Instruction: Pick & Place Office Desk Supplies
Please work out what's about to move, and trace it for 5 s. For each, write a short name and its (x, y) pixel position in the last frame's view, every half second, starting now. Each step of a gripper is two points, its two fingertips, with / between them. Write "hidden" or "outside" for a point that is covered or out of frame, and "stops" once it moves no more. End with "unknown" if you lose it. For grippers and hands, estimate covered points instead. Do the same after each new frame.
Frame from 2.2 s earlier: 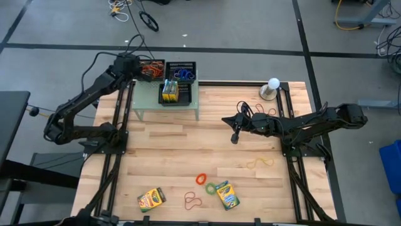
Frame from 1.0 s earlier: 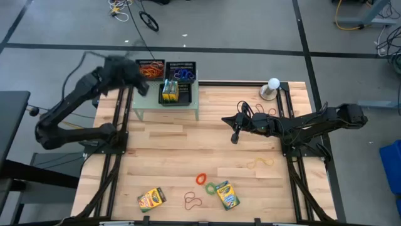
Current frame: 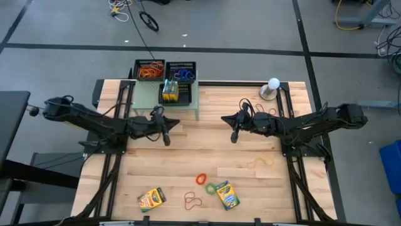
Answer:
yellow rubber band: (260, 163) (260, 163) (260, 163) hidden hidden hidden (260, 163) hidden hidden (208, 153) (207, 153)
robot's right gripper: (221, 118)/(221, 117) (223, 123)/(223, 123) (231, 131)/(231, 131) (236, 146)/(236, 146) (237, 151)/(238, 150) (256, 148)/(256, 148) (255, 152)/(255, 151) (260, 161)/(260, 158) (253, 162)/(253, 162) (216, 157)/(216, 157) (204, 149)/(205, 147)

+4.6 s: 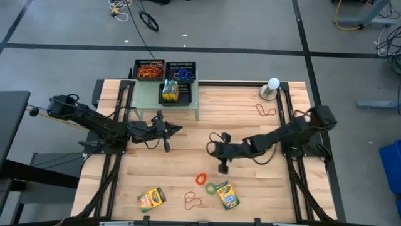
yellow rubber band: (208, 153) (207, 153) (206, 153) (206, 153) (206, 153) (206, 152) (206, 151) hidden hidden (151, 71) (151, 68)
robot's left gripper: (182, 126)/(183, 127) (182, 127)/(183, 127) (183, 126)/(183, 126) (188, 135)/(189, 135) (204, 149)/(206, 153) (202, 143)/(205, 148) (202, 147)/(202, 147) (195, 138)/(195, 138) (165, 90)/(165, 90) (144, 66)/(145, 66) (137, 59)/(137, 59)
robot's right gripper: (211, 154)/(211, 154) (204, 150)/(205, 147) (217, 155)/(217, 153) (223, 154)/(223, 153) (229, 158)/(229, 158) (231, 157)/(231, 157) (229, 154)/(229, 153) stops

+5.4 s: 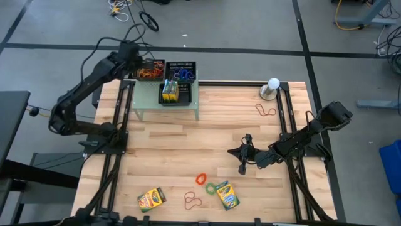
red coiled hair tie: (201, 179) (201, 179) (201, 179) (201, 179) (201, 179) (201, 179) (199, 174) (196, 168) (195, 168) hidden hidden
robot's left gripper: (140, 59)/(140, 59) (144, 62)/(147, 63) (146, 77)/(149, 79) (172, 127)/(173, 127) (197, 172)/(197, 173) (199, 172)/(201, 177) (198, 173)/(201, 177) (188, 162)/(188, 162) (198, 167)/(199, 172) (198, 169)/(198, 175) (195, 170)/(195, 170)

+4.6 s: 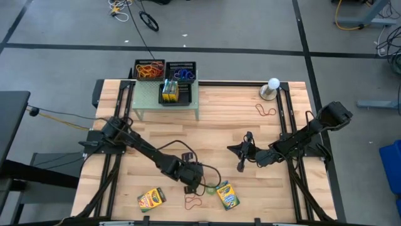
robot's left gripper: (197, 169)/(198, 175) (194, 169)/(194, 169) (190, 131)/(190, 132) (183, 63)/(183, 64) (185, 64)/(186, 64) (183, 67)/(187, 70) (196, 80)/(198, 82) (187, 159)/(187, 159) (165, 185)/(166, 188) (157, 191)/(160, 200) (154, 191)/(156, 201)

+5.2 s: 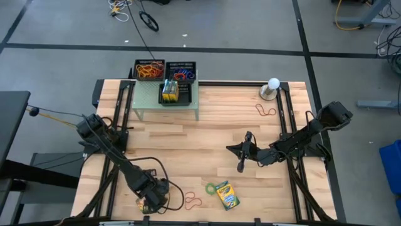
yellow crayon box: (150, 202) (150, 200) (148, 202) (158, 197) (180, 177) (186, 160) (185, 155) stops
robot's left gripper: (155, 190)/(155, 200) (160, 188)/(157, 196) (156, 194)/(154, 199) (161, 193)/(161, 193) (179, 171)/(179, 171) (184, 155)/(184, 155) (185, 146)/(185, 146) (186, 152)/(187, 153) (187, 149)/(190, 156) (186, 149)/(190, 158) (184, 144)/(187, 155)
robot's right gripper: (226, 147)/(226, 147) (226, 147)/(226, 147) (226, 147)/(226, 147) (226, 147)/(226, 147) (226, 148)/(226, 147) (223, 151)/(223, 150) (220, 152)/(220, 152) stops

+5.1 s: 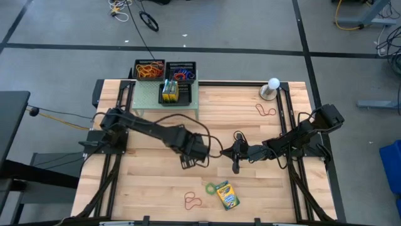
yellow crayon box: (185, 151) (185, 151) (185, 151) (180, 125) (178, 95) (177, 92) (181, 94) hidden hidden hidden (184, 90)
robot's left gripper: (184, 141)/(187, 152) (186, 142)/(188, 153) (185, 148)/(186, 151) (174, 124)/(176, 126) (170, 89)/(173, 90) (174, 85)/(177, 86) (178, 89)/(181, 90) (177, 90)/(182, 91) (176, 89)/(184, 92) (182, 94)/(185, 97) (202, 139)/(202, 139)

